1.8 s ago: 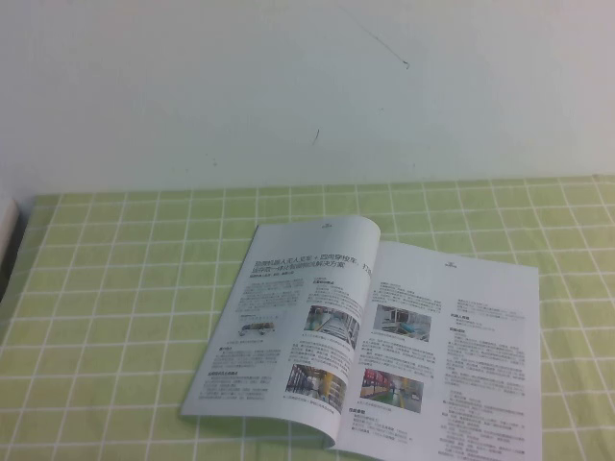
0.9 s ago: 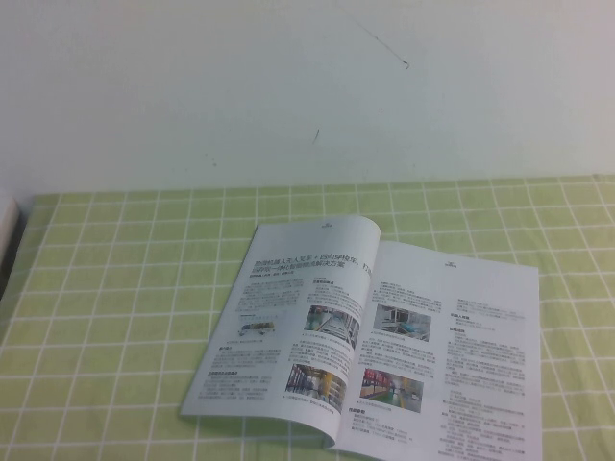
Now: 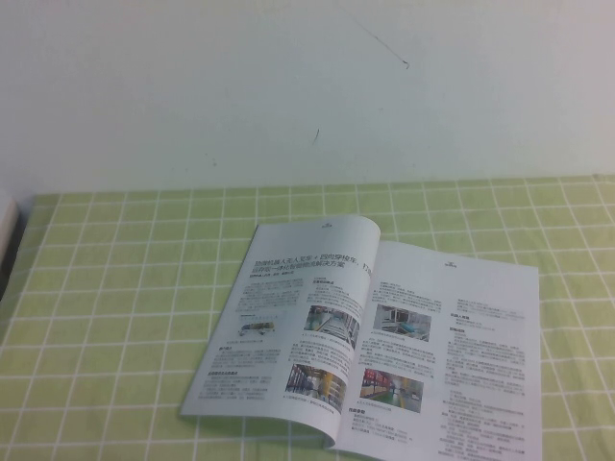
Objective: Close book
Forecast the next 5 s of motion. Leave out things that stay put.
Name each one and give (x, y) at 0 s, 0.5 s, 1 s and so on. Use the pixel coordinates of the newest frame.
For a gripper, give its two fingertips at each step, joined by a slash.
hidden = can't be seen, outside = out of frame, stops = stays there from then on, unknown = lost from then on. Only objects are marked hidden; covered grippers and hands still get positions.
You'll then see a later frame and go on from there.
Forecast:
magazine with printed pages: (366, 342) (366, 342) (366, 342) (366, 342) (366, 342) (366, 342) (366, 342) (365, 341) (364, 340) (363, 339) (401, 342)
left gripper: outside outside outside outside outside outside (54, 344)/(64, 396) (96, 337)/(103, 380) (166, 325)/(168, 354) (236, 313)/(233, 327) (341, 319)/(337, 335)

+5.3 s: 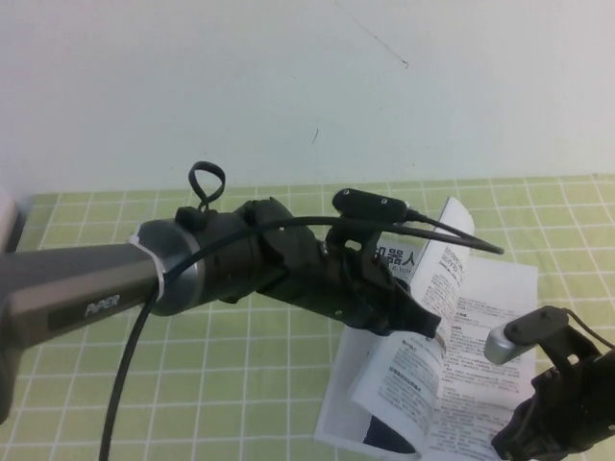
magazine with printed pages: (434, 349) (442, 358) stops
left gripper: (440, 319)/(434, 335) (379, 195)/(381, 255) (289, 255)/(294, 292) (199, 315)/(208, 330) (182, 327)/(193, 337) (46, 343)/(51, 356) outside outside outside outside outside

